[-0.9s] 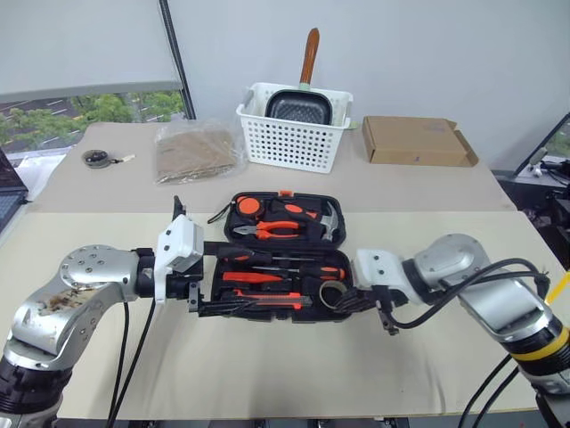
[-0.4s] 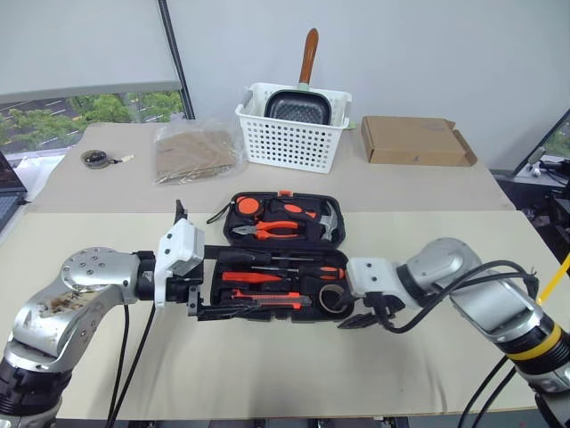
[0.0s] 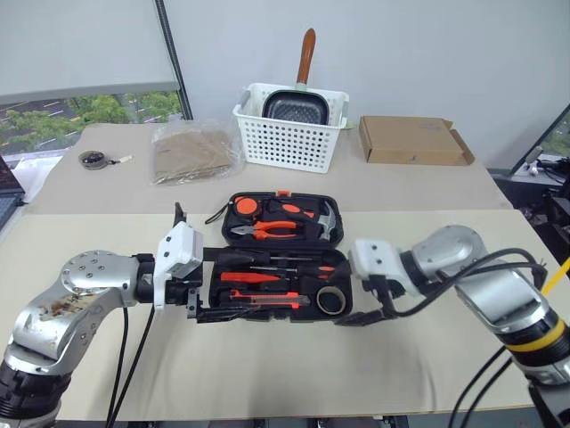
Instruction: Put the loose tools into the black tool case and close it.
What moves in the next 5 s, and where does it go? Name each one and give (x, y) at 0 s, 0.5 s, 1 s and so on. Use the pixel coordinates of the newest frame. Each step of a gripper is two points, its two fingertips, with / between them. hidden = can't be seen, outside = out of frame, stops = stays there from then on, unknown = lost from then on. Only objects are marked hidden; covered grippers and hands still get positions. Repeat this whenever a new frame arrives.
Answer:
black tool case: (281, 259) (280, 259) (279, 259) (278, 260) (278, 259) (279, 254) (277, 242) (275, 239) (275, 250) (275, 260) (265, 244)
black tape roll: (331, 300) (330, 300) (331, 300) (331, 300) (332, 299) (335, 296) (330, 289) (325, 284) hidden hidden hidden
left gripper: (256, 259)/(262, 308) (216, 219)/(229, 245) (220, 220)/(228, 238) (223, 221)/(227, 230) (224, 224)/(225, 227) (222, 224)/(222, 227) (216, 213)/(218, 216) (210, 202)/(216, 209) (205, 189)/(218, 202) (199, 176)/(220, 196) (249, 201)/(267, 221)
right gripper: (326, 283)/(334, 323) (348, 217)/(329, 235) (339, 218)/(327, 230) (330, 219)/(325, 226) (324, 219)/(324, 223) (326, 215)/(326, 218) (333, 208)/(332, 212) (336, 221)/(335, 227) (333, 255)/(331, 268) (330, 289)/(328, 309) (314, 263)/(303, 277)

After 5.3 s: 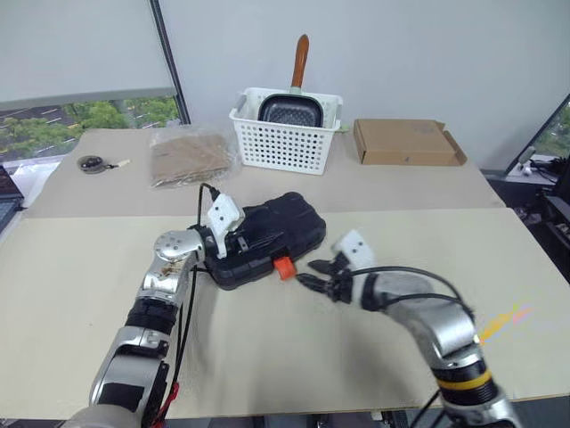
right gripper: (307, 264)/(295, 276) (297, 269)/(283, 280) (293, 272)/(277, 281) (289, 273)/(279, 279) (287, 272)/(281, 277) (284, 269)/(280, 273) (286, 267)/(279, 269) (292, 265)/(285, 268) (295, 263)/(292, 267) (290, 262)/(286, 265) (291, 257)/(287, 261)

